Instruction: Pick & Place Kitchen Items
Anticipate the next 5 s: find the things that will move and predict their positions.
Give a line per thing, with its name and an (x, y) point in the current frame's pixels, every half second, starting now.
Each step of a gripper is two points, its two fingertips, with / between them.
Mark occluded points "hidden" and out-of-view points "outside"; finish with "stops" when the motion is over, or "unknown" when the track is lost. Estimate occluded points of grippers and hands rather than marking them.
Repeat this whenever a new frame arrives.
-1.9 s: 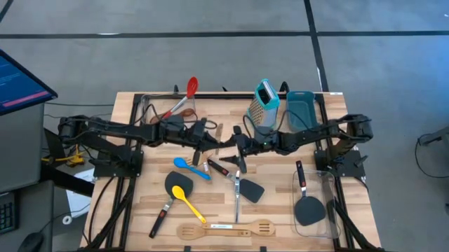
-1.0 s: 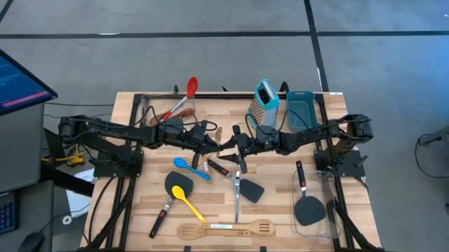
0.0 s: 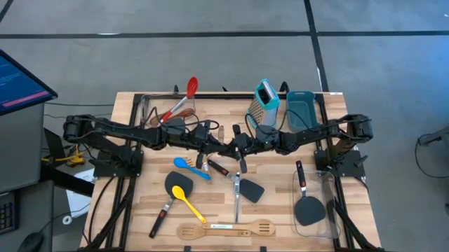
silver butter knife: (220, 142) (221, 143) (222, 143) (226, 132) (270, 101) (300, 92) (299, 93) (296, 99) hidden hidden (300, 105)
robot's left gripper: (227, 148)/(227, 148) (228, 146)/(227, 147) (227, 142)/(226, 148) (212, 141)/(210, 148) (207, 144)/(205, 149) stops
robot's right gripper: (218, 154)/(217, 152) (218, 153)/(218, 152) (218, 153)/(218, 152) (222, 141)/(222, 140) (262, 111)/(263, 110) (301, 104)/(301, 104) (302, 108)/(303, 108) (304, 111)/(305, 111) (307, 113)/(308, 112) (307, 120)/(308, 119) (305, 121)/(308, 119)

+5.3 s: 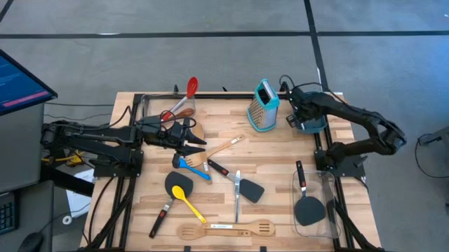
teal plastic container: (310, 113) (310, 113) (310, 113) (308, 113) (303, 113) (300, 113) stops
robot's right gripper: (302, 115)/(305, 113) (309, 109)/(309, 109) (311, 116)/(311, 116) (299, 115)/(299, 115) (290, 113)/(290, 113) (285, 114)/(285, 114) (288, 113)/(288, 113) (297, 104)/(297, 104) (293, 106)/(293, 106) (271, 128)/(271, 128) (255, 150)/(255, 150)

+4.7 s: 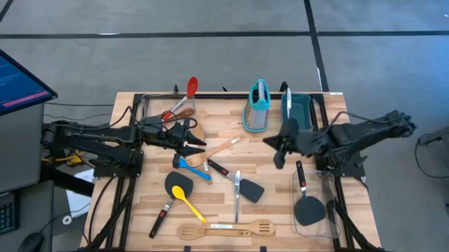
robot's left gripper: (206, 145)/(205, 151) (206, 146)/(205, 151) (206, 147)/(205, 152) (204, 160)/(202, 165) (207, 166)/(205, 171) (221, 188)/(220, 193) (231, 203)/(231, 204) (229, 198)/(229, 199) (235, 203)/(235, 203) (238, 208)/(238, 208) (239, 213)/(239, 213)
robot's right gripper: (263, 140)/(263, 140) (250, 162)/(250, 162) (239, 175)/(239, 175) (238, 186)/(238, 186) (240, 192)/(240, 192) (246, 201)/(246, 201) (247, 204)/(247, 204) (249, 188)/(249, 188) (252, 167)/(252, 167) (253, 163)/(253, 163) (253, 161)/(253, 161)

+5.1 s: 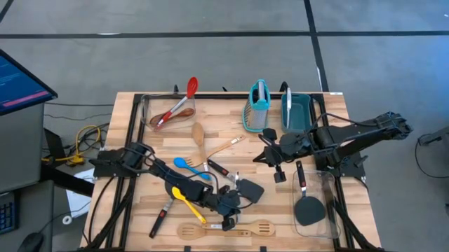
robot's left gripper: (240, 212)/(240, 212) (242, 201)/(242, 201) (242, 196)/(242, 196) (237, 190)/(237, 190) (237, 192)/(237, 192) (238, 182)/(238, 182) (247, 175)/(247, 175) (243, 185)/(243, 185) (241, 186)/(242, 187) (232, 186)/(237, 192) (231, 186)/(238, 192)
robot's right gripper: (253, 161)/(253, 161) (253, 161)/(253, 161) (256, 162)/(256, 162) (257, 163)/(257, 163) (259, 170)/(259, 170) (271, 170)/(271, 170) (274, 170)/(274, 170) (279, 168)/(279, 168) stops

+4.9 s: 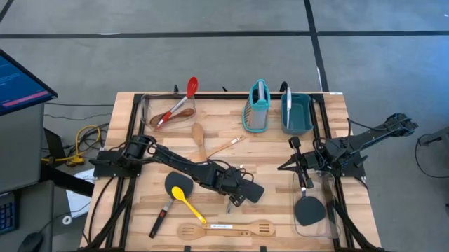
silver butter knife: (234, 188) (234, 188) (234, 188) (232, 189) (231, 188) (239, 176) (249, 161) (257, 157) stops
robot's left gripper: (231, 186)/(238, 193) (230, 186)/(235, 191) (235, 187)/(238, 190) (234, 188)/(234, 188) (235, 187)/(235, 187) (239, 176)/(239, 177) (246, 161)/(246, 162) (258, 159)/(258, 159) stops
robot's right gripper: (278, 169)/(278, 169) (278, 169)/(278, 169) (278, 169)/(278, 169) (278, 169)/(278, 169) (278, 169)/(278, 169) (278, 169)/(278, 169) (278, 169)/(278, 169) (273, 167)/(273, 167) (264, 161)/(264, 157) (257, 164)/(257, 153) (246, 166)/(246, 157)

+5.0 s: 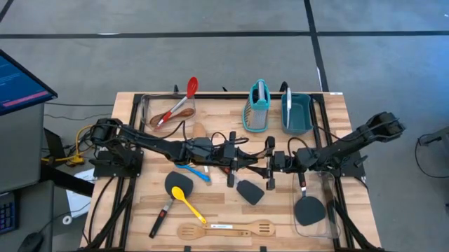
silver butter knife: (255, 158) (255, 159) (255, 159) (255, 160) (255, 160) (268, 136) (282, 121) (295, 109) (295, 108) (292, 110) (290, 109)
robot's left gripper: (258, 160)/(258, 160) (258, 160)/(258, 160) (258, 160)/(258, 160) (258, 156)/(258, 160) (255, 153)/(255, 159) (235, 150)/(235, 156) (227, 152)/(227, 158) stops
robot's right gripper: (246, 166)/(246, 157) (244, 165)/(244, 162) (244, 163)/(244, 162) (244, 163)/(244, 162) (244, 163)/(244, 162) (255, 140)/(255, 140) (280, 112)/(281, 112) (294, 106)/(294, 106) (293, 114)/(293, 114) (292, 119)/(294, 119) (291, 113)/(293, 112)

